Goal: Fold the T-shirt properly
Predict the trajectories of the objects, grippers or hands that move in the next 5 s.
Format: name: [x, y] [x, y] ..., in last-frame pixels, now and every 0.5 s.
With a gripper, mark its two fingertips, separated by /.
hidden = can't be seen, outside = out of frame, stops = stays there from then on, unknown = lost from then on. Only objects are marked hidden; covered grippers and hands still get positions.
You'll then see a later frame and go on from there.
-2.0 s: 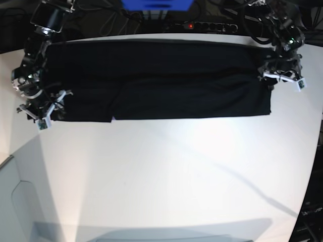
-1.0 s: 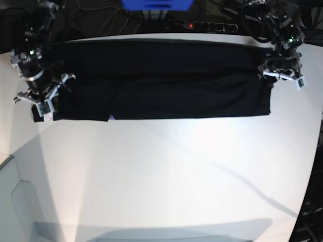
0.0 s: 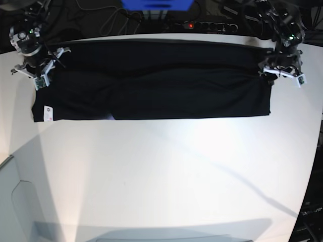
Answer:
black T-shirt: [151, 81] [151, 81] [151, 81] [151, 81] [149, 81] [135, 81] [119, 82] [114, 82] [112, 82] [110, 82] [108, 82]
robot's left gripper: [283, 78]/[269, 85] [286, 78]/[271, 85] [279, 75]/[265, 83] [273, 80]/[269, 82] [272, 87]/[271, 88] [205, 89]/[204, 88] [146, 95]/[145, 94] [123, 90]/[122, 89] [116, 94]/[115, 93] [104, 89]/[103, 88] [103, 92]/[102, 91]
robot's right gripper: [52, 80]/[48, 81] [45, 83]/[31, 87] [76, 76]/[63, 80] stops

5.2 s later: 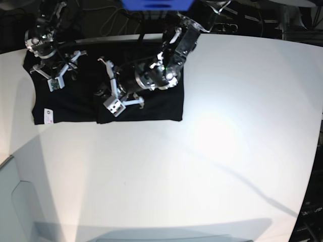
black T-shirt: [108, 82] [108, 82] [110, 84] [111, 84] [112, 84] [112, 84] [112, 85] [113, 86] [118, 87] [135, 87] [153, 86]
robot's left gripper: [100, 92]/[99, 91] [100, 113]/[86, 96] [157, 106]/[140, 94] [105, 81]/[95, 64] [119, 104]/[106, 87] [236, 121]/[217, 117] [243, 109]/[227, 109] [232, 101]/[217, 101] [206, 102]/[190, 99] [201, 107]/[186, 105] [209, 105]/[194, 103]
robot's right gripper: [76, 77]/[63, 81] [76, 77]/[63, 81] [79, 81]/[66, 85] [76, 88]/[63, 93] [47, 104]/[31, 106] [49, 95]/[34, 95] [51, 96]/[38, 95] [45, 93]/[43, 93] [78, 102]/[76, 103] [156, 87]/[153, 89] [184, 82]/[182, 85]

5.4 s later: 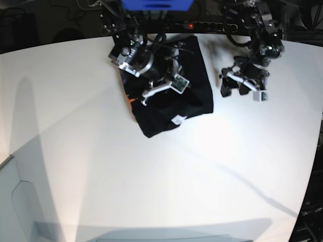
black T-shirt: [167, 86] [179, 88] [190, 87] [188, 87] [187, 86] [187, 86] [187, 86] [187, 85] [188, 84] [190, 86] [191, 86]
robot's left gripper: [240, 95]/[225, 95] [226, 91]/[226, 91] [225, 94]/[225, 94] [236, 88]/[236, 88] [266, 79]/[266, 79] [268, 80]/[268, 80] [270, 87]/[270, 87] [277, 85]/[277, 85] [284, 91]/[274, 93] [275, 96]/[265, 99] [248, 106]/[228, 109]
robot's right gripper: [187, 86]/[185, 88] [199, 89]/[198, 92] [225, 79]/[224, 82] [220, 86]/[219, 89] [217, 81]/[215, 87] [203, 97]/[195, 113] [190, 73]/[182, 87] [203, 60]/[198, 77] [207, 33]/[205, 50] [184, 72]/[178, 88] [177, 82]/[170, 98]

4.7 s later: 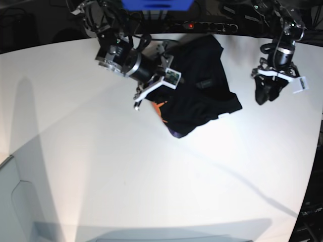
black T-shirt: [191, 86] [191, 86] [191, 88] [196, 88] [203, 89] [207, 90] [211, 92] [206, 91] [201, 91] [199, 91] [184, 94]
robot's left gripper: [268, 100]/[258, 102] [245, 107]/[225, 109] [231, 111]/[230, 111] [238, 110]/[236, 111] [242, 111]/[241, 112] [260, 114]/[245, 119] [258, 90]/[247, 98] [236, 99]/[224, 104] [233, 101]/[220, 105] [234, 100]/[220, 104] [212, 108]/[197, 109]
robot's right gripper: [180, 80]/[173, 96] [177, 82]/[170, 97] [172, 84]/[165, 100] [172, 85]/[164, 100] [172, 84]/[164, 99] [172, 86]/[165, 101] [183, 98]/[175, 114] [188, 113]/[187, 114] [179, 113]/[179, 114] [182, 124]/[182, 125] [133, 155]/[132, 156]

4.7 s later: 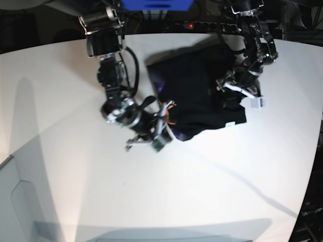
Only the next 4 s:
black T-shirt: [199, 91] [171, 97] [148, 95] [126, 92] [126, 93] [131, 95] [134, 96] stops
robot's left gripper: [230, 101]/[215, 104] [190, 117]/[182, 116] [156, 133]/[154, 131] [119, 126]/[118, 123] [123, 158]/[113, 138] [217, 163]/[197, 157] [263, 120]/[243, 119] [256, 56]/[253, 56] [227, 7]/[226, 7]
robot's right gripper: [170, 137]/[170, 138] [105, 153]/[104, 153] [61, 148]/[60, 149] [50, 138]/[49, 138] [52, 134]/[51, 134] [72, 101]/[71, 101] [91, 86]/[90, 87] [65, 53]/[64, 54] [75, 8]/[74, 8]

